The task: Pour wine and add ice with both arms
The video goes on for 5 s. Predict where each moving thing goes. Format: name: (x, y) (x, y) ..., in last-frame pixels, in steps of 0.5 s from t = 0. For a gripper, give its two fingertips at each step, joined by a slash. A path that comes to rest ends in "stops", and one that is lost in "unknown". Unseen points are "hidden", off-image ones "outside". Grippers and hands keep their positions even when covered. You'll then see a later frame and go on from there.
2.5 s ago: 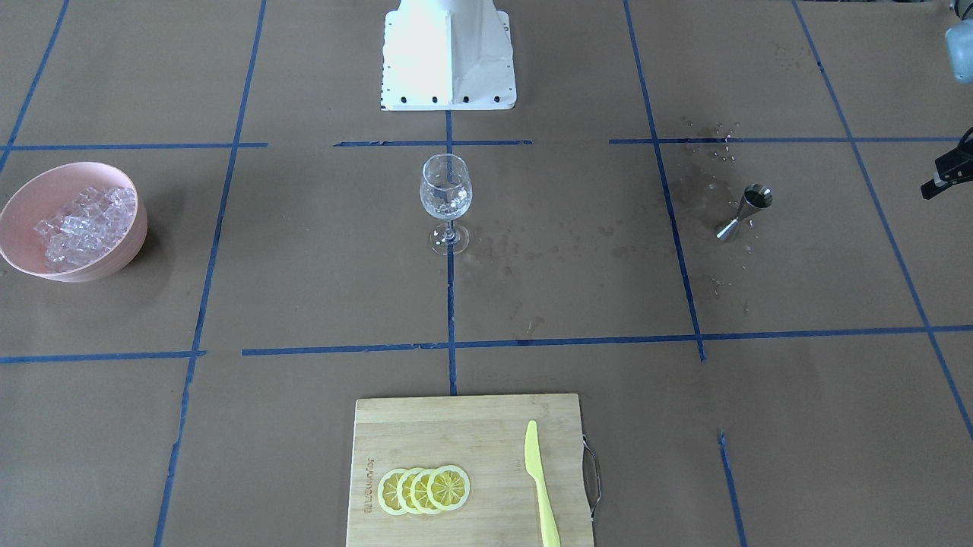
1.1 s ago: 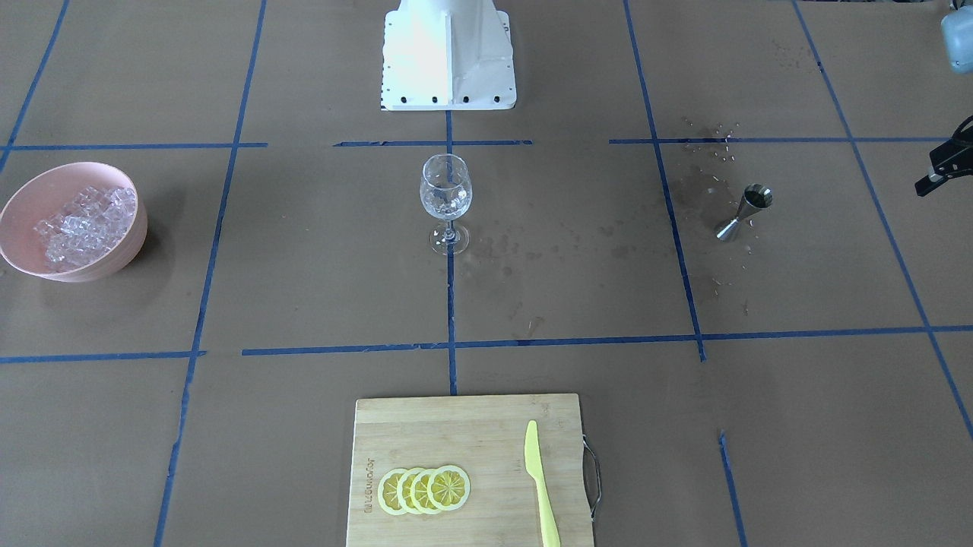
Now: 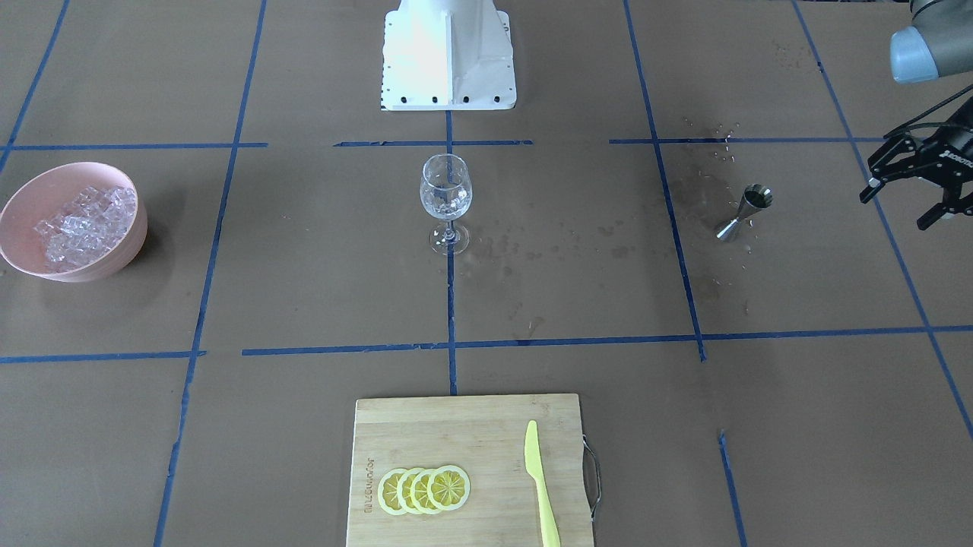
steel jigger: (745, 211) (745, 211) (745, 211) (745, 211) (745, 211) (745, 211) (745, 211) (744, 208) (743, 205) (742, 202) (691, 188)
robot's left gripper: (919, 224)/(865, 199) (878, 197)/(831, 177) (853, 188)/(801, 168) (793, 187)/(746, 172) (777, 193)/(730, 182) (772, 211)/(724, 203) (775, 219)/(730, 215) (767, 225)/(726, 221) (754, 228)/(731, 225) (744, 222)/(732, 220) (704, 198)/(691, 196)

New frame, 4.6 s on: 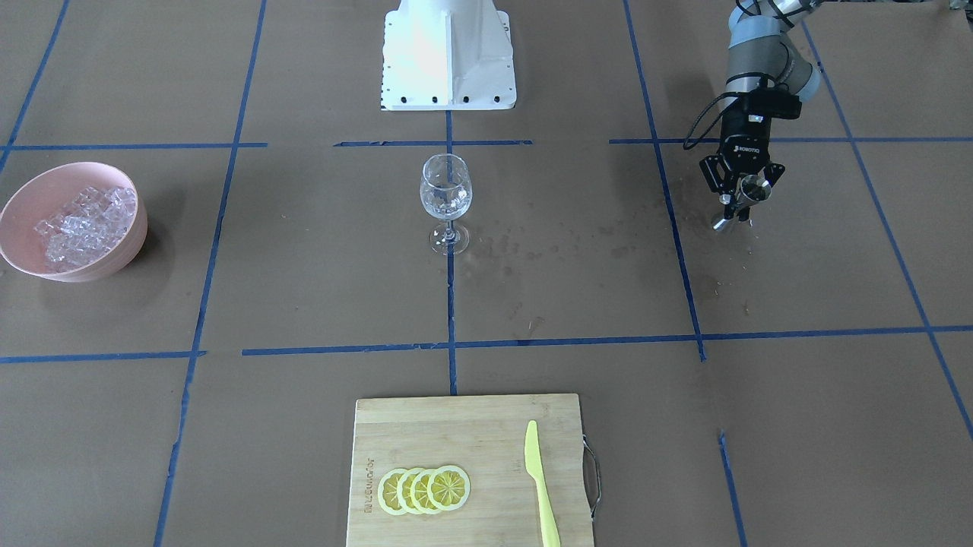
steel jigger: (742, 202) (683, 186) (624, 171) (559, 164) (515, 158) (501, 157) (496, 162) (497, 167) stops
robot's left gripper: (742, 220)/(730, 218) (691, 196)/(679, 193) (585, 190)/(573, 187) (533, 177)/(521, 172) (519, 179)/(507, 175) (506, 179)/(495, 177) (498, 185)/(489, 184) (504, 186)/(497, 187) (501, 191)/(496, 192) stops

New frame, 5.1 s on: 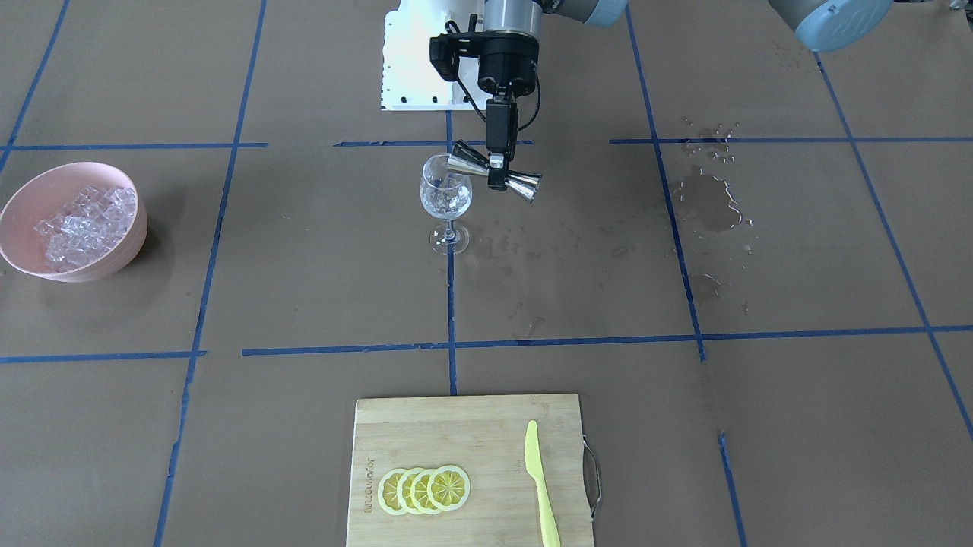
steel jigger: (494, 170) (518, 168) (548, 167) (646, 181) (733, 194) (732, 205) (724, 208) (713, 208) stops
robot's left gripper: (499, 189)/(501, 191) (497, 187)/(497, 189) (554, 187)/(544, 188) (665, 196)/(651, 195) (737, 216)/(724, 213) (729, 227)/(717, 225) (717, 227)/(706, 224) (712, 226)/(700, 223) (713, 226)/(689, 219) (727, 224)/(680, 210) (729, 221)/(681, 206)

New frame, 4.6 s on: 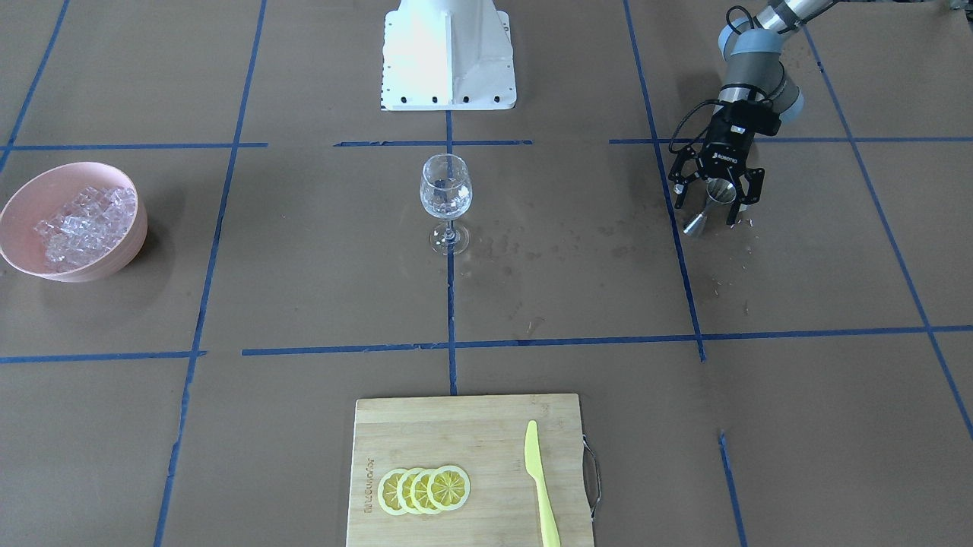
robot's left gripper: (728, 224)/(680, 209) (731, 219)/(683, 204) (741, 201)/(693, 183) (759, 180)/(713, 158) (808, 186)/(759, 165) (872, 194)/(822, 172) (885, 183)/(838, 157) (905, 170)/(859, 148) (931, 183)/(881, 167) stops
robot's right gripper: outside outside outside outside outside outside outside outside (27, 215)/outside (69, 212)/(19, 208) (88, 214)/(38, 209)

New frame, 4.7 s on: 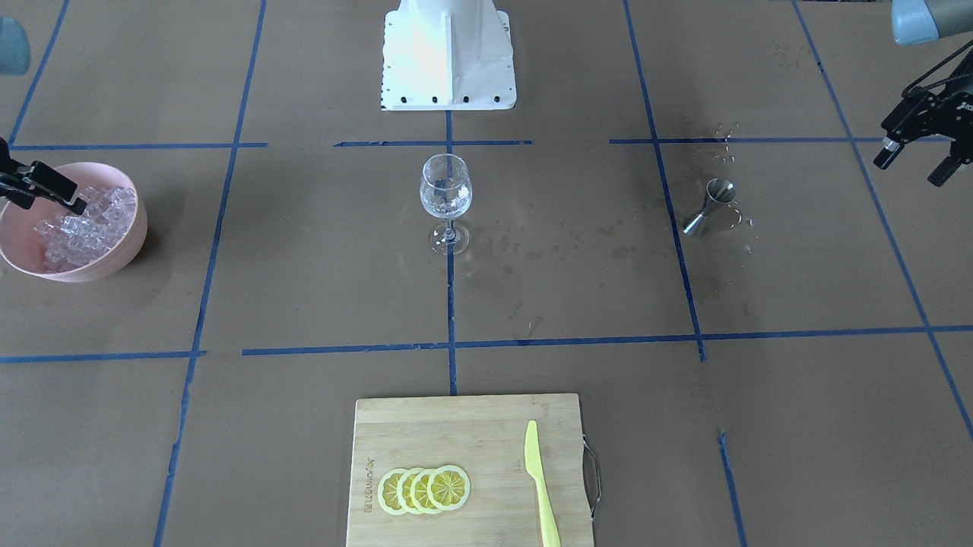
clear ice cube: (76, 226) (76, 226) (76, 226) (75, 225) (103, 206) (219, 176) (364, 158) (456, 153) (451, 172) (446, 190) (445, 193)
robot's right gripper: (79, 212)/(29, 207) (92, 221)/(43, 216) (91, 234)/(57, 230) (78, 228)/(66, 227) (118, 191)/(105, 191) (357, 159)/(344, 158) (467, 145)/(455, 143) (468, 147)/(456, 145) (464, 152)/(449, 149) (471, 155)/(424, 147) (356, 171)/(307, 159)

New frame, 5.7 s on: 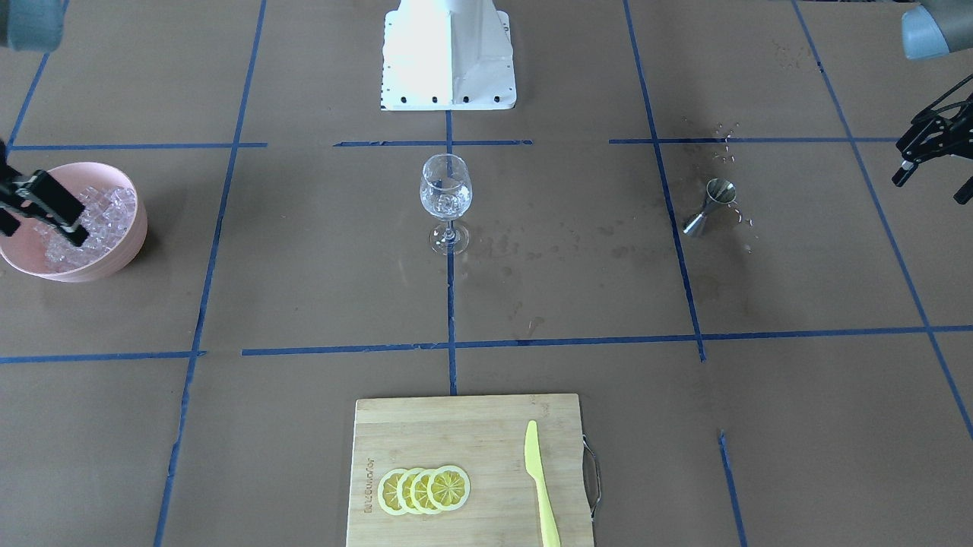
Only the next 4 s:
robot's left gripper: (956, 200)/(899, 183) (926, 187)/(876, 169) (926, 183)/(877, 165) outside/(922, 169) outside outside outside outside outside
robot's right gripper: (84, 241)/(19, 232) outside outside outside outside outside outside stops

